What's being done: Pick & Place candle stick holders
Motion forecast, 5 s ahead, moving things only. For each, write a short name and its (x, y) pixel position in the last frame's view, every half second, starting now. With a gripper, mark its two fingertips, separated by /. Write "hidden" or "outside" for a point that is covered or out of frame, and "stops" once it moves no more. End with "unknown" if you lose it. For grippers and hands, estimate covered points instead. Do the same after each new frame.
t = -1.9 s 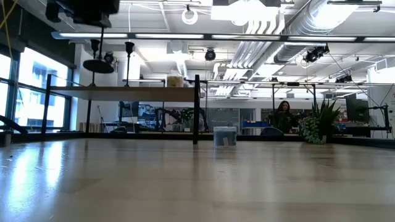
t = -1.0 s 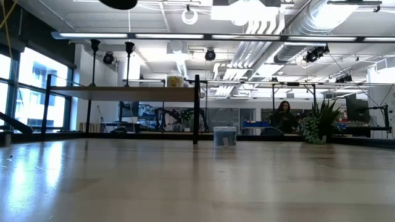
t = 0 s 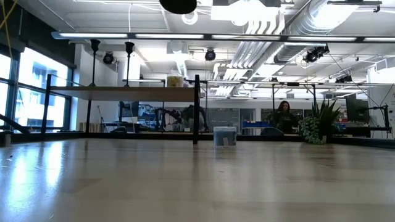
black candlestick holder: (178, 4) (153, 10) (130, 15) (116, 21) (109, 41) (104, 57) stops
robot's left gripper: outside outside outside (119, 9)/(121, 9) (112, 31)/(114, 31) (107, 48)/(109, 48) (107, 50)/(109, 50) (108, 54)/(112, 54) (108, 53)/(113, 53) (106, 52)/(115, 53) (104, 55)/(117, 56)

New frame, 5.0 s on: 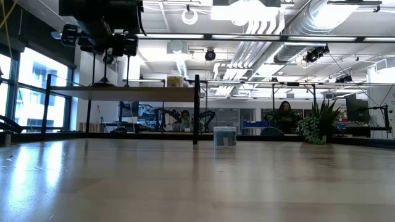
robot's left gripper: (104, 55)/(117, 56) (107, 55)/(119, 58) (109, 57)/(121, 60) (106, 53)/(119, 54) (112, 52)/(124, 53) (105, 51)/(117, 52) (105, 54)/(117, 55) (106, 54)/(118, 54) (101, 63)/(114, 62) (109, 53)/(119, 39) (112, 43)/(122, 26)
robot's right gripper: outside outside outside outside outside outside outside outside outside outside outside/(258, 4)

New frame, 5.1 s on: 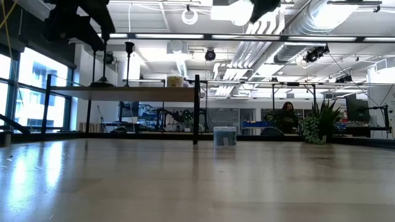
robot's left gripper: (107, 46)/(115, 30) (93, 40)/(97, 23) (93, 41)/(95, 25) (98, 34)/(103, 15) (101, 26)/(107, 5) (102, 25)/(107, 4) (102, 26)/(108, 4) (102, 27)/(107, 6) (102, 30)/(106, 11) stops
robot's right gripper: (257, 9)/(250, 24) (231, 66)/(232, 73) (221, 91)/(229, 96) (222, 113)/(233, 115) (221, 115)/(230, 118) (222, 122)/(230, 125) (220, 123)/(227, 125) (222, 128)/(229, 131) (222, 127)/(229, 131) (218, 127)/(225, 130) (218, 127)/(224, 130)

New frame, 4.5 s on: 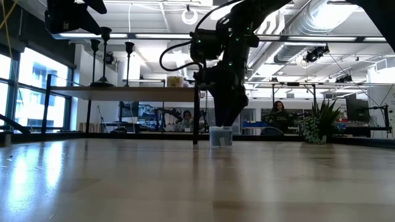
blue candle in glass jar: (220, 137) (220, 137) (220, 137) (220, 137) (220, 137) (220, 137) (220, 137) (220, 136) (223, 109) (229, 63) (232, 30)
robot's left gripper: (102, 30)/(106, 11) (102, 30)/(106, 11) (101, 30)/(106, 10) (101, 30)/(106, 10) (101, 30)/(106, 10) (100, 30)/(104, 9) (100, 30)/(104, 9) (100, 30)/(104, 9) (101, 29)/(106, 8) (136, 3)/outside outside
robot's right gripper: (218, 127)/(225, 130) (218, 127)/(224, 130) (218, 127)/(224, 130) (218, 126)/(224, 130) (217, 128)/(224, 132) (223, 144)/(230, 146) (215, 143)/(223, 145) (216, 143)/(221, 144) (224, 131)/(228, 133) (224, 55)/(226, 68) (230, 29)/(231, 45)

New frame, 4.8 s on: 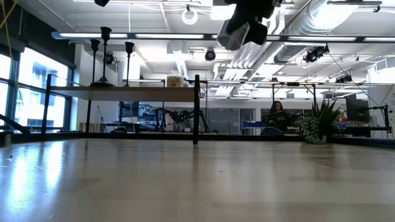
blue candle in glass jar: (233, 35) (231, 23) (229, 11) (228, 2) hidden hidden hidden hidden hidden hidden hidden
robot's right gripper: (228, 33)/(229, 48) (231, 28)/(231, 44) (233, 21)/(232, 39) outside/(224, 1) outside outside outside outside outside outside outside

